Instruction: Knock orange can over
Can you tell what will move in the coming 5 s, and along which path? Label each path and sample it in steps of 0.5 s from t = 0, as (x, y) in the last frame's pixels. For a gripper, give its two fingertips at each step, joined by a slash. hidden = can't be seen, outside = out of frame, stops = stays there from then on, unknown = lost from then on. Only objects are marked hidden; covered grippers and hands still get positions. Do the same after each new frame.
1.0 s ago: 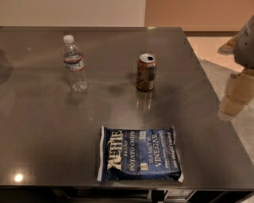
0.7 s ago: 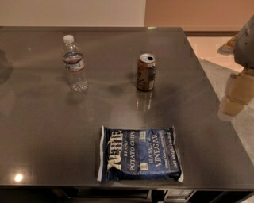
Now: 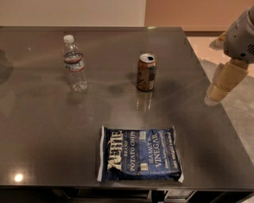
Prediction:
orange soda can: (146, 73) (146, 73) (146, 73) (146, 73) (146, 73) (146, 72) (147, 70) (148, 68) (155, 63) (161, 68) (166, 72)
robot gripper: (210, 102)/(212, 46) (192, 94)/(199, 44) (173, 86)/(183, 43) (160, 83)/(171, 43) (153, 81)/(164, 44) (150, 79)/(160, 46) (148, 74)/(156, 47) (147, 69)/(153, 49) (153, 66)/(155, 48) (159, 71)/(157, 52) (165, 76)/(159, 55)

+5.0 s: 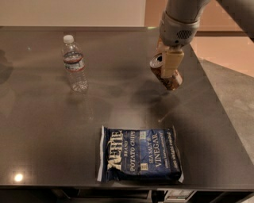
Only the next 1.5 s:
orange soda can: (166, 72) (164, 76) (163, 80) (162, 83)
robot gripper: (165, 76)/(159, 55) (164, 81)/(156, 60) (162, 86)/(154, 66) (162, 90)/(152, 69)

